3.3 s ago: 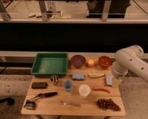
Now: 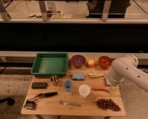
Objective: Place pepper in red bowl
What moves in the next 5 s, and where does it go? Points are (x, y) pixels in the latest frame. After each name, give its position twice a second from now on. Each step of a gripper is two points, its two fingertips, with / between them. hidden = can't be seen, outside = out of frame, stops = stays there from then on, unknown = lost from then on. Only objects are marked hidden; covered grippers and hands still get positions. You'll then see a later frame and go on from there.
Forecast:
robot's right gripper: (112, 92)/(105, 75) (111, 95)/(102, 79) (107, 97)/(99, 81) (106, 96)/(97, 80) (106, 93)/(99, 77) (106, 92)/(99, 76) (106, 91)/(99, 76) (106, 95)/(98, 80) (105, 95)/(98, 80) stops

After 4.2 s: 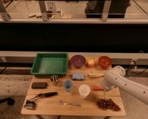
red chili pepper: (101, 89) (101, 89) (101, 89) (101, 89) (102, 88) (102, 88) (102, 87) (102, 84) (102, 81) (102, 79) (102, 76)
robot's right gripper: (105, 96)/(98, 81) (105, 94)/(98, 79) (105, 94)/(98, 79) (105, 93)/(98, 79) (104, 88)/(101, 82) (103, 87)/(102, 84) (104, 84)/(103, 83) (106, 78)/(106, 77) (107, 73)/(107, 72) (106, 73)/(105, 71) (105, 70)/(104, 69)

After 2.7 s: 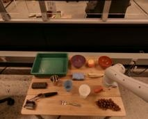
red chili pepper: (102, 89) (102, 86) (102, 83) (102, 80) (102, 77) (102, 75) (102, 72) (101, 69) (101, 66) (101, 63) (101, 61)
robot's right gripper: (103, 86)/(103, 85) (105, 81)/(105, 80) (108, 75)/(108, 74) (106, 73)/(106, 72) (106, 71)/(105, 70) (104, 70)/(104, 69) (103, 68)/(103, 66) (103, 65)/(103, 63) (102, 63)/(102, 62) (101, 61)/(100, 59) (101, 59)/(100, 58)

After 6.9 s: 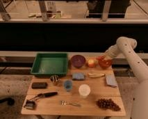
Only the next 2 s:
robot's right gripper: (104, 56)/(104, 55) (105, 56)/(105, 55) (108, 57)/(107, 56) (108, 57)/(107, 55) (107, 60)/(106, 51)

